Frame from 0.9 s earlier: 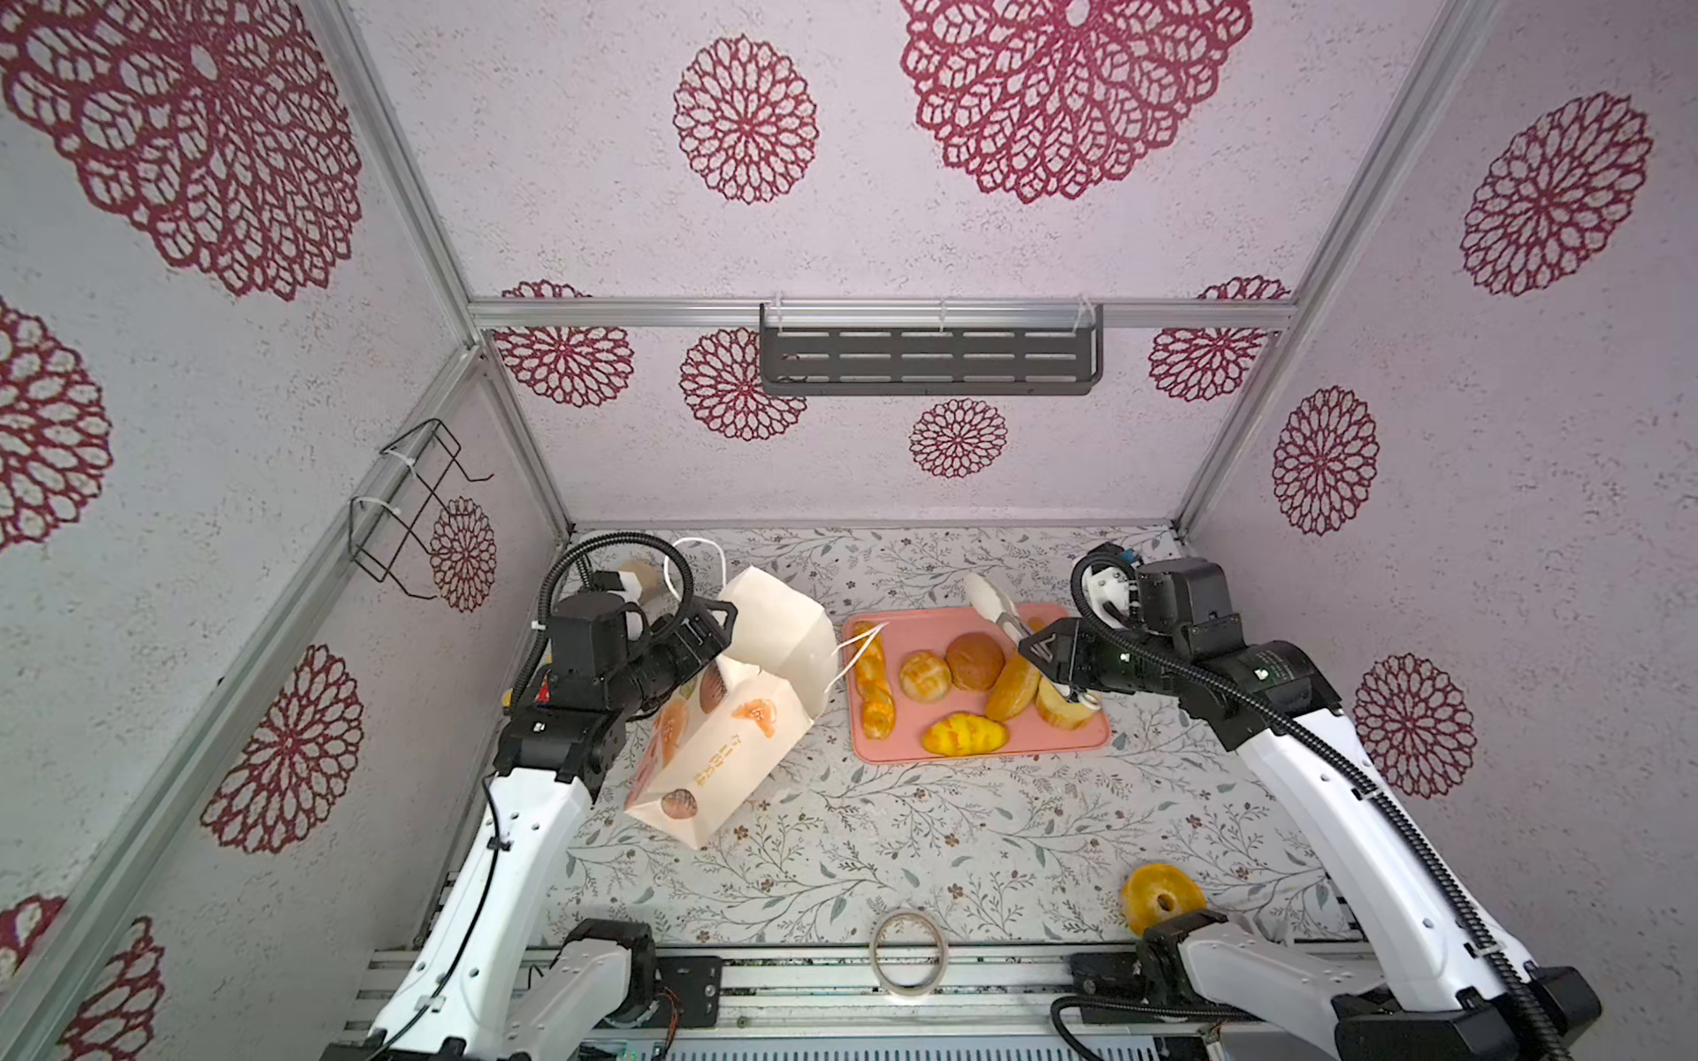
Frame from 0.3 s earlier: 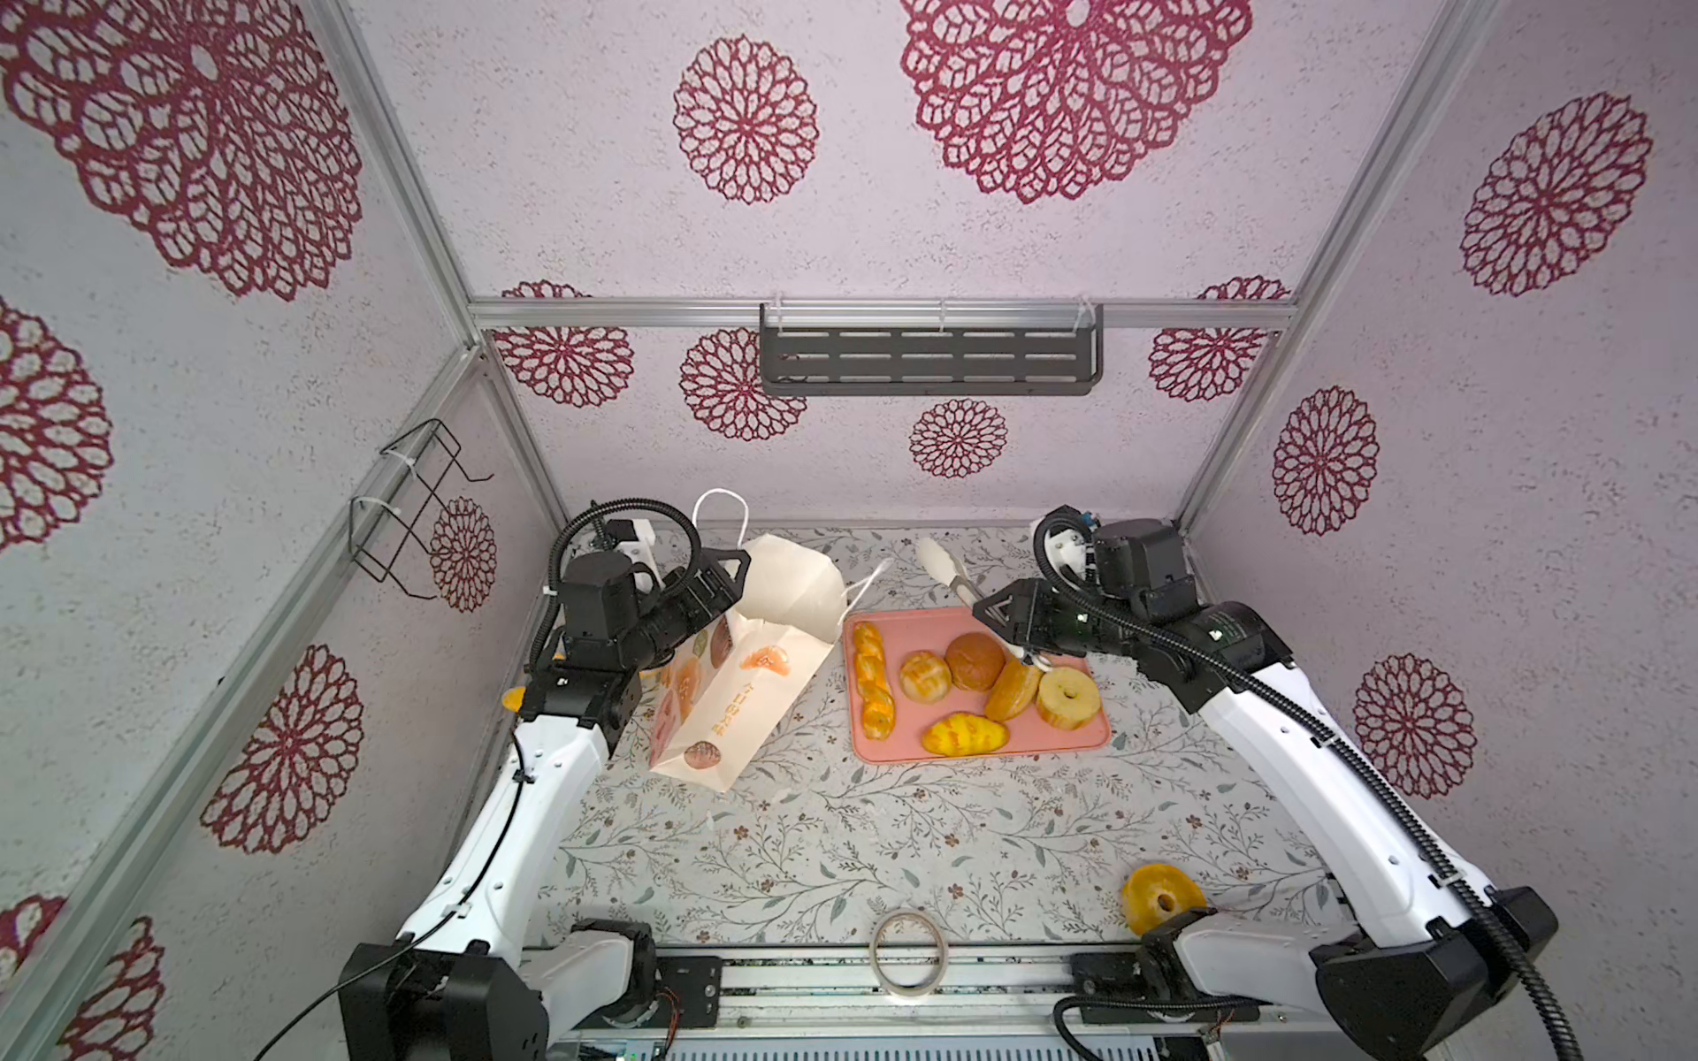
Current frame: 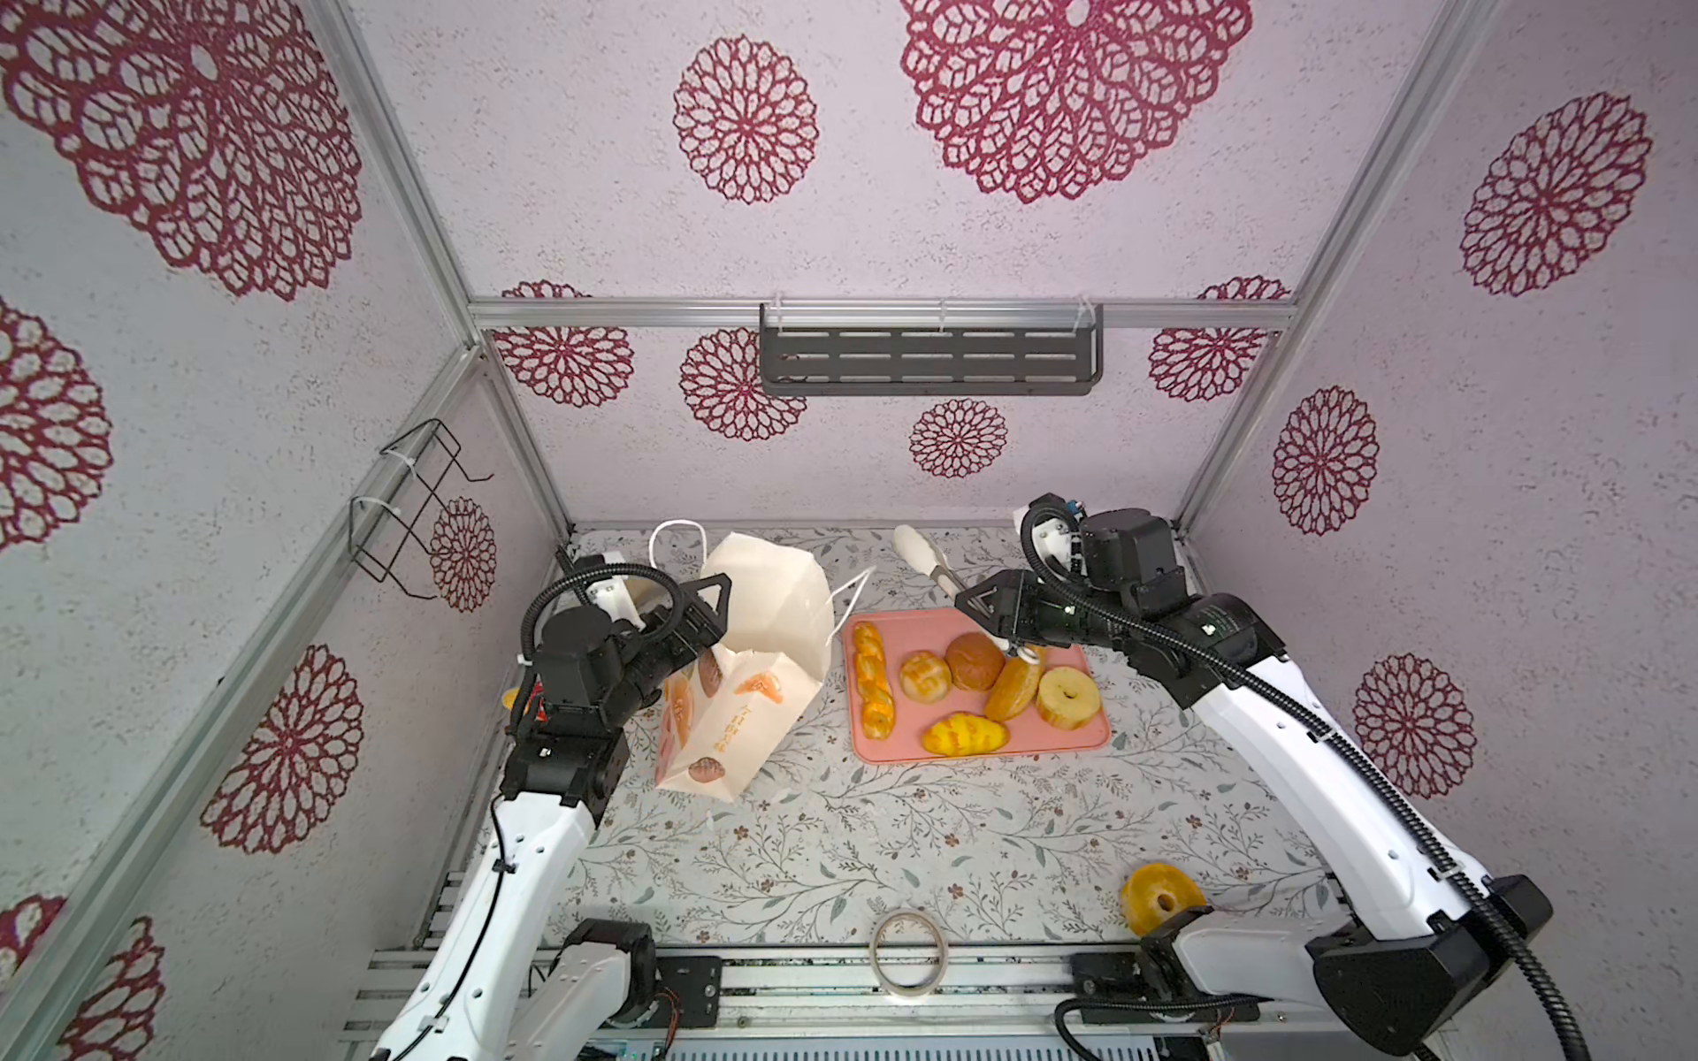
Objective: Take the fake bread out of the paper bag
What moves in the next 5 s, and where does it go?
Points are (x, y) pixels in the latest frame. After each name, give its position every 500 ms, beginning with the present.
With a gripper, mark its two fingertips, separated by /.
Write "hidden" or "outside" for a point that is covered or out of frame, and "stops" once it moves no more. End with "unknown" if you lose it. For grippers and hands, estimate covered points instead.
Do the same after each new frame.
metal tongs with white tips: (952, 578) (1014, 605) (1064, 634) (1114, 664) (1154, 687) stops
robot's left gripper: (684, 610)/(726, 580) (684, 651)/(728, 623) (684, 648)/(726, 619) (688, 645)/(726, 614) (688, 643)/(726, 612) (687, 642)/(726, 613) (688, 642)/(727, 612) (692, 637)/(729, 608) (697, 640)/(736, 612) (711, 636)/(736, 620) (704, 651)/(742, 624)
robot's right gripper: (958, 601)/(973, 604) (1012, 618)/(1030, 620) (1133, 661)/(1161, 662) (1145, 650)/(1203, 657) (1042, 584)/(1091, 609) (852, 653)/(900, 670) (813, 654)/(850, 669) (810, 660)/(810, 661) (832, 638)/(832, 638) (837, 635)/(838, 635) (835, 622)/(836, 622)

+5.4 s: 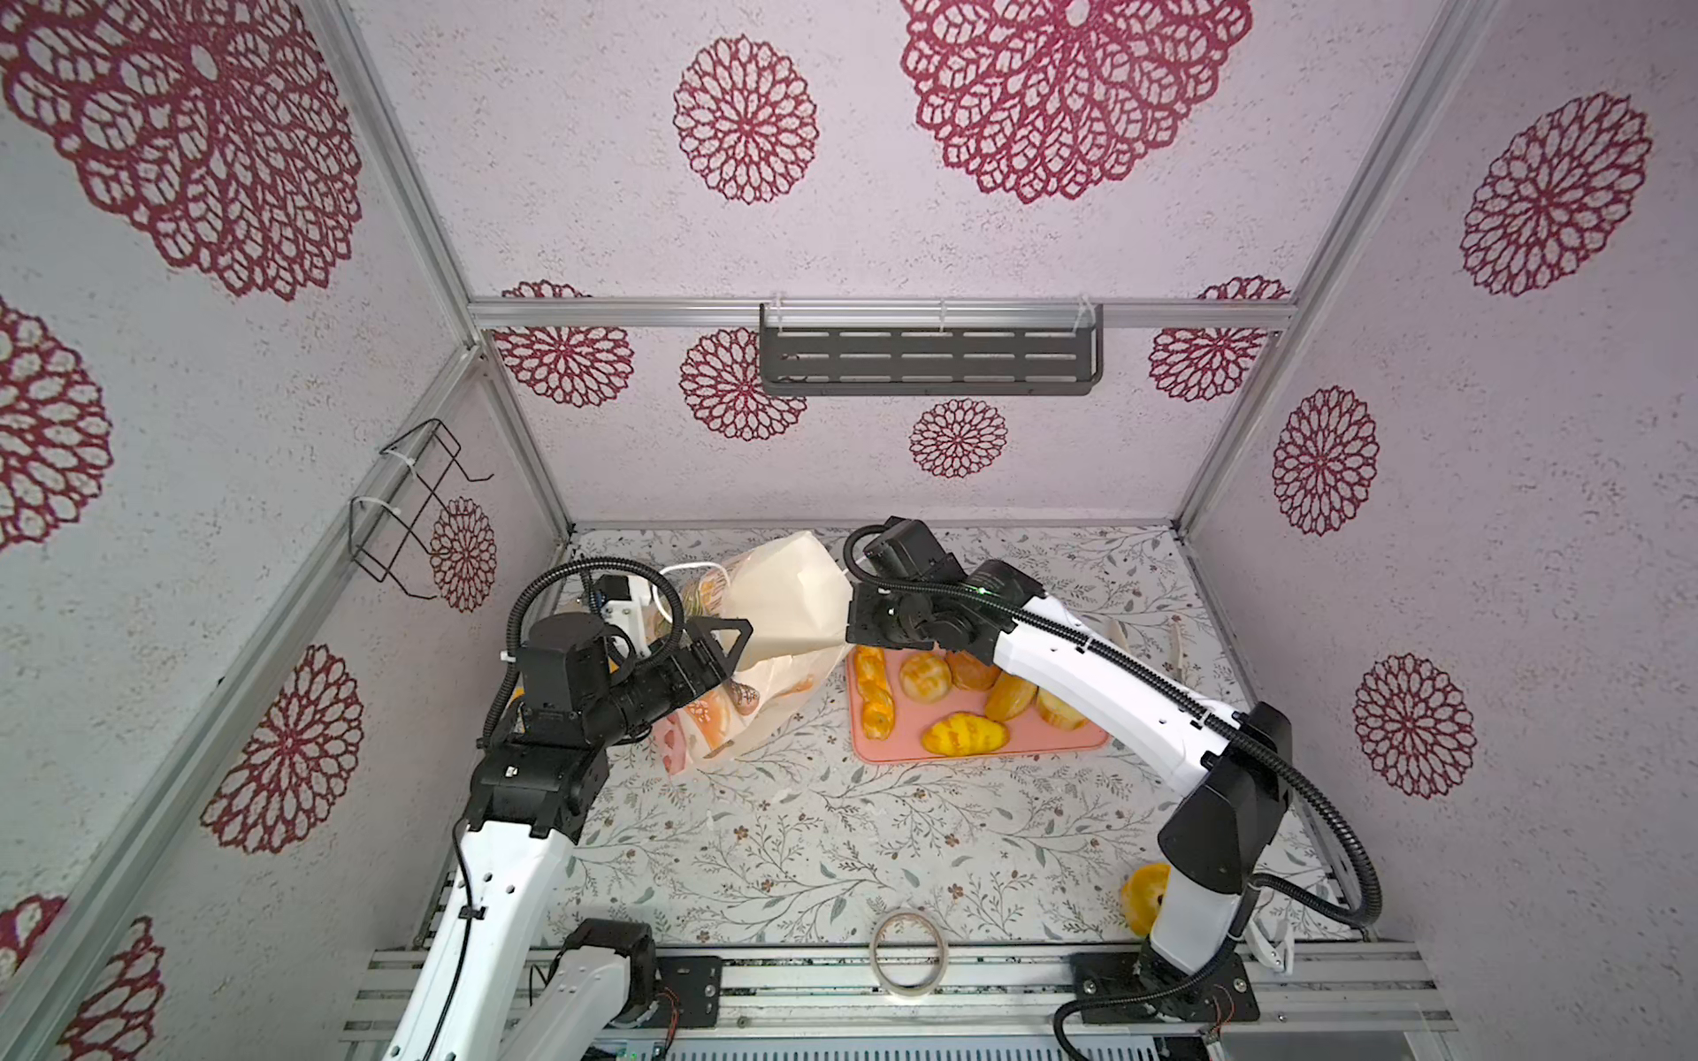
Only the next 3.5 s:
white paper bag: (753, 650) (788, 648) (793, 623) stops
robot's left gripper: (706, 657)/(749, 627) (711, 643)/(750, 612) (687, 646)/(735, 618) (639, 668)/(699, 644) (551, 716)/(624, 678) (546, 729)/(614, 692) (551, 693)/(613, 659) (590, 664)/(654, 649)
robot's right gripper: (858, 617)/(859, 617) (863, 613)/(863, 613) (841, 578)/(845, 578) (807, 579)/(871, 580) (979, 565)/(1056, 548) (1108, 670)/(1180, 677) stops

